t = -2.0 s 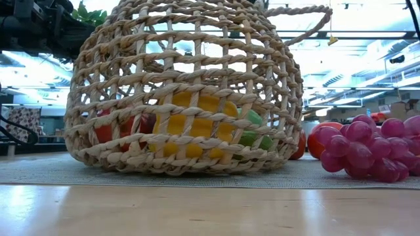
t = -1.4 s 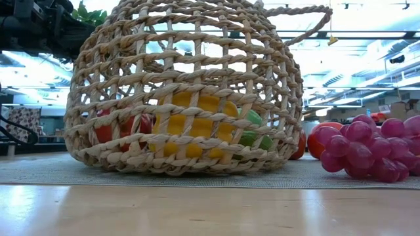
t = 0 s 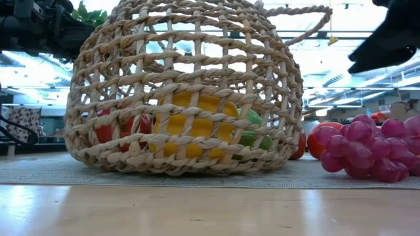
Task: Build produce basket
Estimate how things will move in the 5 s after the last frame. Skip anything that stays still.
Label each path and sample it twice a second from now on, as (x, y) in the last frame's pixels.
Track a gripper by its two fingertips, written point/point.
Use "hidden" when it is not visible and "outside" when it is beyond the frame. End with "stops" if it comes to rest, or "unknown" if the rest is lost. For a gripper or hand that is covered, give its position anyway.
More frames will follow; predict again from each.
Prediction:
red tomato: (327, 141) (327, 141) (327, 141) (327, 141) (327, 141) (327, 141) (327, 141) (326, 141) (324, 134) (319, 89) (309, 49)
right gripper: (348, 58)/(348, 71) (326, 58)/(335, 66) (322, 71)/(330, 73) (323, 94)/(327, 95) (331, 109)/(335, 110) (337, 112)/(342, 114) (330, 117)/(338, 119) (323, 134)/(331, 135) (323, 129)/(329, 130) (312, 85)/(321, 87) (298, 45)/(311, 49)

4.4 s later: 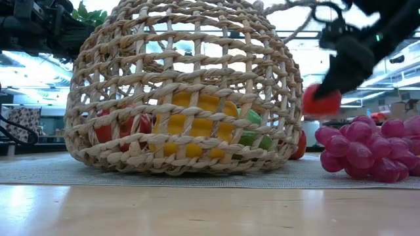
red tomato: (321, 102) (311, 51) (296, 45) (267, 39) (253, 7) (249, 0) hidden hidden hidden hidden hidden
right gripper: (314, 98)/(323, 98) (301, 46)/(313, 50) (284, 41)/(299, 46) (260, 34)/(271, 42) (247, 1)/(257, 10) (243, 0)/(255, 0) outside outside outside outside outside

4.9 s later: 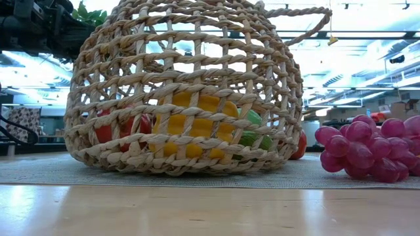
red tomato: hidden (192, 52) (182, 60) (163, 107) (159, 120) (158, 122) (158, 122) (139, 127) stops
right gripper: outside (200, 36)/(194, 52) (183, 50)/(187, 61) (191, 21)/(197, 35) (246, 10)/(248, 29) (301, 10)/(293, 26) (302, 71)/(312, 81) (300, 108)/(293, 100) (299, 111)/(288, 106) (298, 130)/(287, 124) (294, 143)/(285, 137)

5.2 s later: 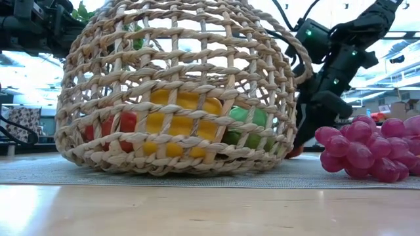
orange-red pear: (291, 143) (292, 87) (291, 41) hidden hidden hidden (294, 0) (293, 0) (290, 1) (287, 2) (276, 3)
right gripper: (293, 148)/(284, 142) (291, 89)/(290, 88) (287, 41)/(294, 45) outside outside outside (291, 0)/(299, 0) (288, 0)/(298, 1) (285, 0)/(295, 3) (283, 0)/(293, 5) (272, 0)/(282, 6)

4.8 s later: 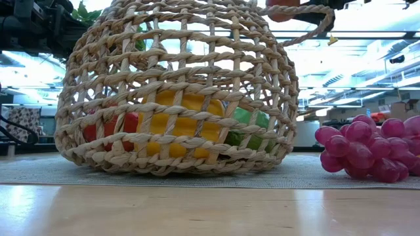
orange-red pear: (282, 6) (270, 0) hidden hidden hidden hidden hidden (199, 15) (199, 36) (198, 71) hidden
right gripper: (279, 0)/(287, 12) (266, 0)/(276, 0) outside outside outside outside outside (197, 0)/(203, 8) (193, 22)/(206, 29) (186, 58)/(211, 66) outside

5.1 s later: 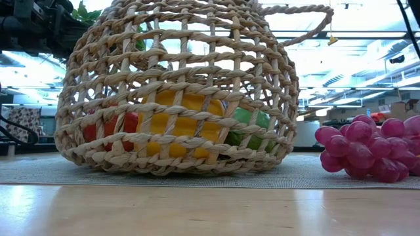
right gripper: outside outside (379, 18)/(410, 0) (402, 64)/(419, 59) (374, 106)/(398, 106) (364, 122)/(389, 124) (365, 122)/(391, 123) (371, 124)/(396, 125) (393, 135)/(416, 136) (384, 146)/(410, 146) (379, 156)/(405, 156)

